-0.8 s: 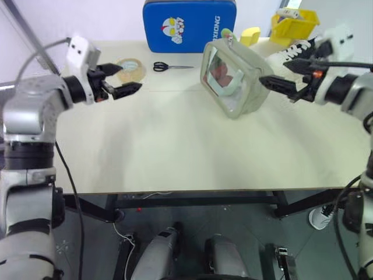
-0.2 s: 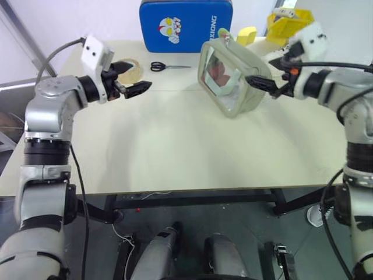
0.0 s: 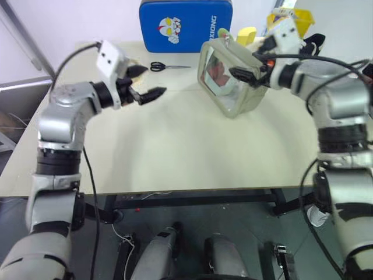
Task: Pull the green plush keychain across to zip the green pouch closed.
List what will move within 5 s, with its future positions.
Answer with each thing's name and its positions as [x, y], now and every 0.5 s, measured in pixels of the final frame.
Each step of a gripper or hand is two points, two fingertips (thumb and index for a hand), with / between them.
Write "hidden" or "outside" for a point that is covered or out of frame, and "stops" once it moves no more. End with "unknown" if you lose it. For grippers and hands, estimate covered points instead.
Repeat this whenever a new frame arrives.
green pouch with clear window: [233, 77] [231, 78] [205, 95] [189, 105] [191, 104] [189, 103] [180, 117] [185, 118] stops
green plush keychain: [224, 34] [220, 34] [174, 60] [146, 76] [148, 76] [145, 77] [134, 93] [136, 95] [138, 94] [136, 89] [143, 72]
left gripper: [148, 69]/[167, 89] [159, 80]/[177, 101] [131, 80]/[151, 101] [117, 83]/[137, 103] [123, 87]/[142, 106] [124, 85]/[143, 105] [119, 84]/[139, 104] [108, 82]/[128, 100] [119, 74]/[139, 92] [128, 83]/[136, 91] [135, 70]/[138, 73]
right gripper: [252, 54]/[228, 70] [222, 58]/[217, 72] [212, 78]/[208, 88] [208, 81]/[205, 93] [195, 76]/[191, 95] [191, 86]/[185, 96] [183, 101]/[177, 109] [218, 88]/[213, 103] [225, 101]/[219, 113] [225, 104]/[219, 113] [224, 105]/[219, 113]
human hand: outside [350, 89]/[353, 96] [346, 88]/[349, 96] [344, 87]/[347, 95] [350, 89]/[354, 97] [351, 89]/[354, 97] [343, 84]/[346, 92] outside [351, 89]/[357, 97] outside [348, 82]/[351, 89]

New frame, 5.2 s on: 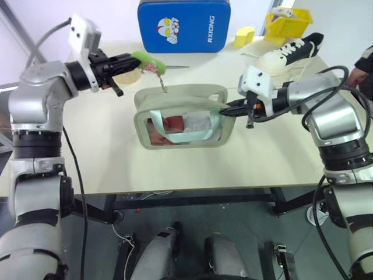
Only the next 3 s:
green pouch with clear window: [184, 117] [184, 117] [182, 117] [180, 115] [180, 115] [183, 114] [189, 108]
green plush keychain: [149, 62] [164, 92] [164, 90] [161, 87] [161, 85] [166, 83] [224, 56]
left gripper: [138, 58]/[141, 62] [150, 87]/[155, 98] [131, 99]/[141, 123] [138, 108]/[140, 112] [138, 106]/[141, 109] [142, 107]/[144, 110] [145, 107]/[148, 110]
right gripper: [224, 105]/[219, 113] [224, 105]/[218, 112] [221, 104]/[216, 111] [218, 104]/[212, 112] [195, 47]/[187, 72] [169, 73]/[164, 80] [221, 51]/[218, 56]
human hand: [348, 82]/[351, 89] outside [349, 87]/[353, 94] outside [354, 93]/[357, 100] [345, 85]/[348, 92] outside

